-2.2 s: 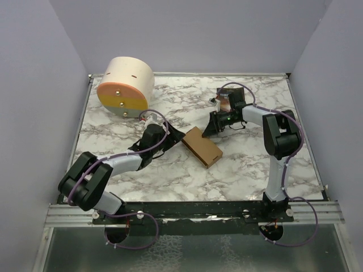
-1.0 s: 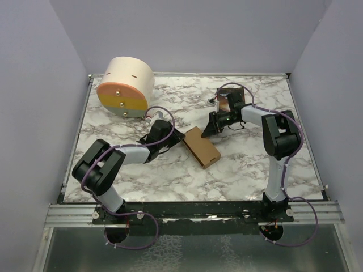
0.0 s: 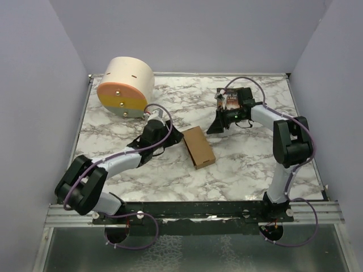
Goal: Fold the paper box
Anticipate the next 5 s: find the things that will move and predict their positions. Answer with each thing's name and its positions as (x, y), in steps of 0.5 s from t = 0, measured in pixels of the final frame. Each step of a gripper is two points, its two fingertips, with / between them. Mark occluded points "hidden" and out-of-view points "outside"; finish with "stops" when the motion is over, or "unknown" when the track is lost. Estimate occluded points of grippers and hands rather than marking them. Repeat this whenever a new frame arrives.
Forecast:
robot's left gripper: (176, 138)/(183, 135) (188, 159)/(189, 159) (187, 175)/(187, 176) (191, 166)/(191, 166) (196, 168)/(197, 169) (198, 169)/(198, 169) (199, 167)/(199, 168) (197, 169)/(197, 169) (190, 170)/(191, 171) (197, 171)/(197, 172) (197, 171)/(198, 171)
robot's right gripper: (206, 133)/(208, 130) (219, 164)/(215, 152) (220, 159)/(218, 155) (218, 159)/(216, 156) (216, 159)/(215, 157) (216, 159)/(215, 158) stops

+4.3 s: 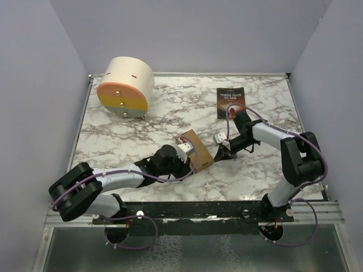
brown cardboard box: (195, 151) (193, 151) (192, 151) (191, 151) (191, 151) (191, 151) (193, 149) (194, 147) (195, 146) (197, 145) (198, 143)
robot's left gripper: (193, 172)/(193, 173) (197, 171)/(197, 171) (198, 172)/(198, 173) (185, 163)/(191, 168) (175, 148)/(188, 150) (173, 152)/(185, 151) (173, 158)/(183, 155) (177, 155)/(187, 151) (182, 153)/(191, 148) (186, 146)/(194, 142) (188, 142)/(189, 142)
robot's right gripper: (215, 161)/(214, 160) (215, 161)/(214, 159) (213, 160)/(212, 158) (218, 156)/(216, 147) (210, 146)/(210, 141) (204, 151)/(204, 149) (205, 150)/(206, 150) (208, 148)/(209, 149) (208, 150)/(209, 151) (208, 151)/(209, 151) (217, 138)/(218, 137)

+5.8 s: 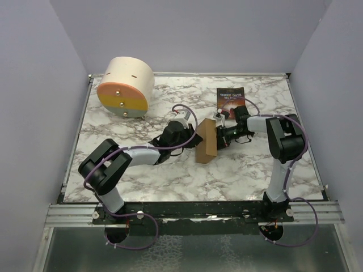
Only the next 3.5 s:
brown cardboard box: (206, 141) (215, 141) (221, 141) stops
robot's left gripper: (202, 139)/(202, 139) (209, 138)/(210, 138) (214, 135)/(215, 135) (197, 131)/(203, 134) (159, 120)/(176, 122) (146, 91)/(167, 96) (145, 84)/(168, 91) (146, 87)/(168, 95)
robot's right gripper: (209, 150)/(209, 150) (220, 141)/(221, 141) (235, 129)/(237, 128) (233, 126)/(234, 124) (235, 123)/(244, 105) (247, 87)/(264, 73) (256, 70)/(278, 57) (257, 75)/(280, 61)

